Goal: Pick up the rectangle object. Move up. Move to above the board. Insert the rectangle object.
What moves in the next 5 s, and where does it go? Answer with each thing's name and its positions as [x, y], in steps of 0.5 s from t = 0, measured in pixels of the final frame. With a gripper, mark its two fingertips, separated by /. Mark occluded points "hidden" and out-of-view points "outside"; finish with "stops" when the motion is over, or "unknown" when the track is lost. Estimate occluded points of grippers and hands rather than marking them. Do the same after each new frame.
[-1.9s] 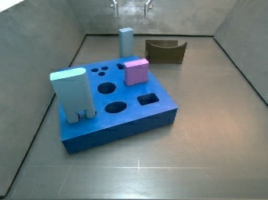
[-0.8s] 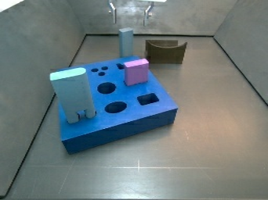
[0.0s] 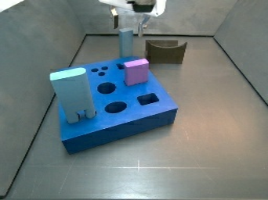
gripper: [140, 36]/[118, 29] [137, 43]/[119, 34] [134, 49]/[121, 39] [130, 46]/[124, 42] stops

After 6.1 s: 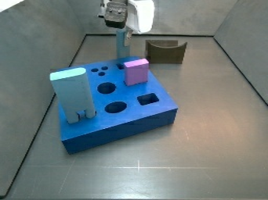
light blue rectangular peg: [123, 45] [123, 45] [129, 34] hidden hidden hidden hidden [130, 30] [130, 32] [128, 33] [126, 36]
gripper: [128, 46]/[122, 42] [128, 46]/[122, 42] [135, 34]/[127, 30] [138, 14]/[129, 10] outside outside [141, 10]/[124, 6] [143, 30]/[122, 26] [144, 30]/[122, 29] [143, 33]/[121, 30] [139, 38]/[120, 32]

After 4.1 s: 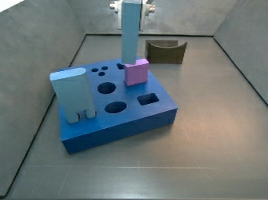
light blue rectangular peg: [131, 32] [128, 33] [126, 37] [124, 42] [124, 53] [138, 68] [156, 68] [163, 70] [159, 69] [151, 70] [150, 74]
gripper: [144, 30]/[122, 29] [142, 34]/[121, 30] [139, 39]/[120, 33] [135, 47]/[121, 39] [131, 54]/[120, 45] [147, 77]/[135, 66] [167, 77]/[154, 67] [172, 74]/[159, 66] [169, 70]/[158, 62] [160, 73]/[150, 64] [159, 76]/[150, 67]

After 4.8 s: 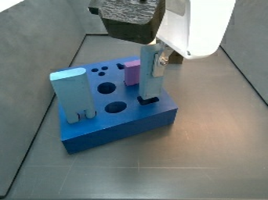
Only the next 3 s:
light blue rectangular peg: [151, 72] [149, 77] [149, 78] [147, 83] [144, 90] [145, 95] [147, 100]
gripper: [159, 76]/[150, 67] [157, 81]/[148, 72] [157, 82]/[148, 73] [153, 87]/[146, 77] [148, 96]/[142, 86] [147, 101]/[141, 90] [151, 106]/[145, 95]

